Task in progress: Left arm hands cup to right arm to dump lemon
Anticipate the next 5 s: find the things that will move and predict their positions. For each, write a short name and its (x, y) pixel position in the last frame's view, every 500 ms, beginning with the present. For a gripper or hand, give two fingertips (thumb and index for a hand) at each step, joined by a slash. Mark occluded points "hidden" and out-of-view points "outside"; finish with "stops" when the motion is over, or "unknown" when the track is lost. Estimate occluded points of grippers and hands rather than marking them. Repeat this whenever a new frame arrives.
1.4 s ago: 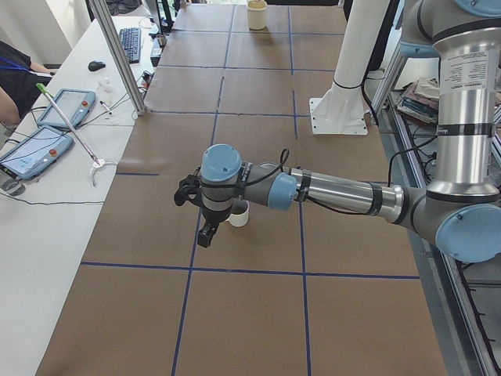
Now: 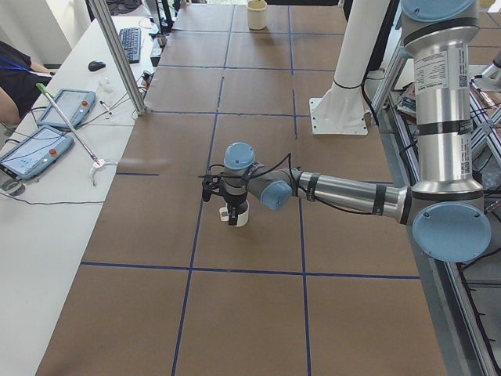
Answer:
white cup with handle: (237, 214) (237, 214) (236, 213) (233, 209) (230, 205) (225, 195) (213, 163) (209, 138) (211, 119) (214, 100) (220, 91)
robot's left gripper: (232, 223)/(233, 205) (235, 218)/(236, 201) (236, 221)/(237, 207) (237, 222)/(238, 211) (236, 213)/(236, 212) (225, 199)/(225, 198) (212, 165)/(212, 164) (210, 133)/(210, 132) (218, 110)/(217, 109) (220, 96)/(220, 95) (227, 91)/(226, 90)
robot's right gripper: (260, 1)/outside (260, 1)/outside (260, 1)/outside (260, 1)/outside (260, 1)/outside outside (242, 4)/outside (233, 19)/(223, 14) (231, 40)/(220, 34) (238, 72)/(226, 64) (247, 84)/(235, 75)

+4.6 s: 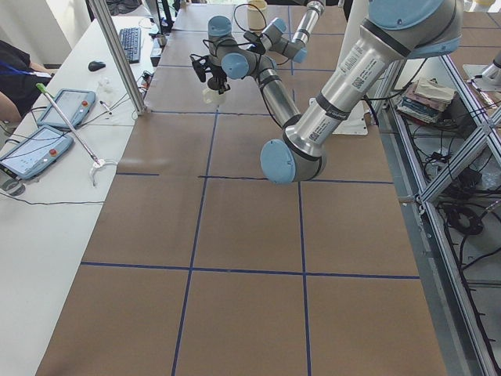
white cup with handle: (214, 96) (222, 89) (229, 84) (232, 81) (235, 77) hidden hidden hidden hidden hidden (227, 11)
robot's left gripper: (221, 94)/(221, 93) (229, 89)/(229, 89) (235, 85)/(235, 84) (239, 83)/(238, 83) (244, 80)/(243, 79) (246, 77)/(245, 76) (242, 78)/(236, 64) (228, 110)/(226, 93) (216, 142)/(220, 125) (217, 152)/(220, 135) (218, 150)/(221, 133)
robot's right gripper: (241, 79)/(230, 69) (247, 85)/(236, 75) (247, 85)/(236, 75) (247, 85)/(235, 74) (246, 85)/(235, 74) (246, 84)/(234, 74) (244, 85)/(234, 76) (239, 81)/(230, 73) (219, 63)/(214, 55) (210, 43)/(207, 36) (223, 26)/(220, 19)

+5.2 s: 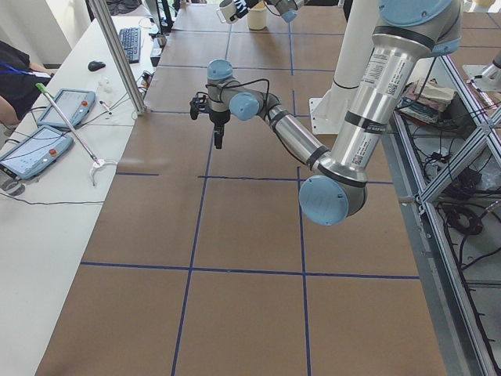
white cup with handle: (227, 11) (249, 4) (254, 1) (255, 1) (255, 2) hidden hidden hidden hidden hidden hidden
person's hand: (49, 70)/(54, 74) (49, 70)/(54, 74) (49, 70)/(54, 74) (49, 70)/(54, 74) (49, 70)/(54, 74) (49, 70)/(54, 74) (49, 70)/(54, 74) (49, 70)/(54, 74) (49, 70)/(54, 74) (38, 71)/(42, 76) (19, 73)/(20, 79)
robot's right gripper: (231, 21)/(228, 15) (250, 11)/(247, 8) (263, 3)/(261, 4) (259, 0)/(258, 6) outside/(256, 5) outside/(257, 1) outside outside stops

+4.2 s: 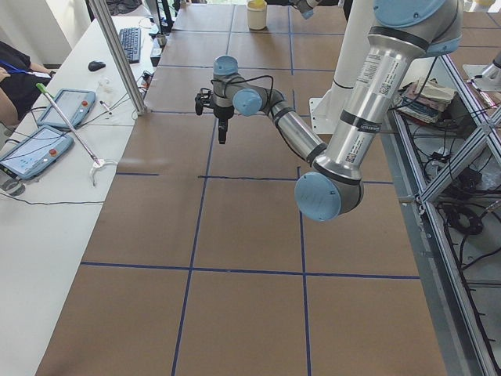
white cup with handle: hidden hidden hidden hidden hidden hidden (224, 16) (217, 39) (214, 59) (218, 70) (222, 78)
person's hand: (49, 70)/(54, 74) (30, 72)/(33, 77) (11, 74)/(11, 81) (1, 75)/(0, 83) stops
robot's left gripper: (222, 144)/(224, 128) (222, 143)/(224, 128) (222, 143)/(224, 127) (223, 144)/(224, 128) (223, 143)/(225, 127) (227, 137)/(231, 122) (229, 122)/(235, 106) (233, 114)/(237, 99) (232, 101)/(233, 86) (231, 84)/(228, 68) (228, 81)/(224, 69)
robot's right gripper: outside outside outside outside outside outside (232, 19)/(227, 17) (217, 45)/(210, 37) (218, 74)/(212, 63) (221, 86)/(216, 74) (225, 90)/(220, 79)

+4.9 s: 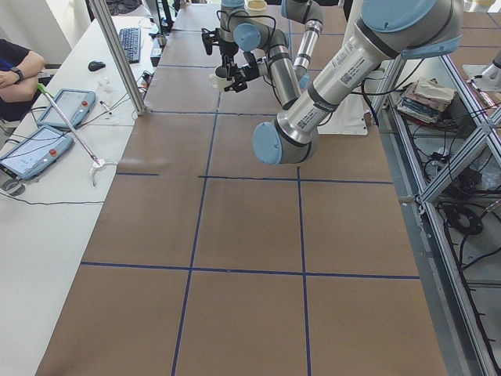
white cup with handle: (222, 78) (222, 79) (222, 80) (222, 80) (222, 80) (213, 83) (201, 88) (195, 99) (207, 128) (219, 158) (223, 178)
robot's left gripper: (229, 81)/(225, 68) (225, 83)/(221, 72) (224, 85)/(220, 75) (228, 86)/(225, 78) (228, 85)/(227, 82) (228, 86)/(227, 85) (212, 92)/(212, 91) (192, 100)/(191, 99) (195, 125)/(195, 124) (216, 160)/(216, 159) (227, 187)/(227, 186)
robot's right gripper: (225, 90)/(219, 78) (226, 90)/(221, 79) (227, 91)/(221, 79) (227, 91)/(221, 80) (227, 92)/(221, 80) (228, 92)/(222, 79) (230, 93)/(223, 80) (228, 89)/(222, 76) (214, 76)/(208, 62) (205, 58)/(201, 46) (208, 26)/(203, 17)

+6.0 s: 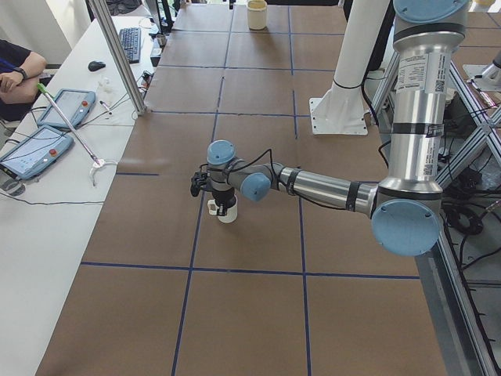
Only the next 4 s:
person's hand: (3, 78)/(1, 89) (3, 77)/(1, 87) (3, 76)/(1, 86) outside outside (7, 67)/(4, 77) (6, 70)/(4, 81) (6, 76)/(4, 87) (5, 81)/(4, 92)
robot's left gripper: (224, 214)/(224, 213) (228, 214)/(230, 207) (215, 231)/(224, 210) (222, 263)/(229, 236) (230, 271)/(236, 243) stops
robot's right gripper: (232, 11)/(225, 4) (238, 13)/(233, 6) (243, 14)/(238, 6) (248, 10)/(244, 3) (255, 9)/(252, 2) (258, 8)/(256, 1) stops

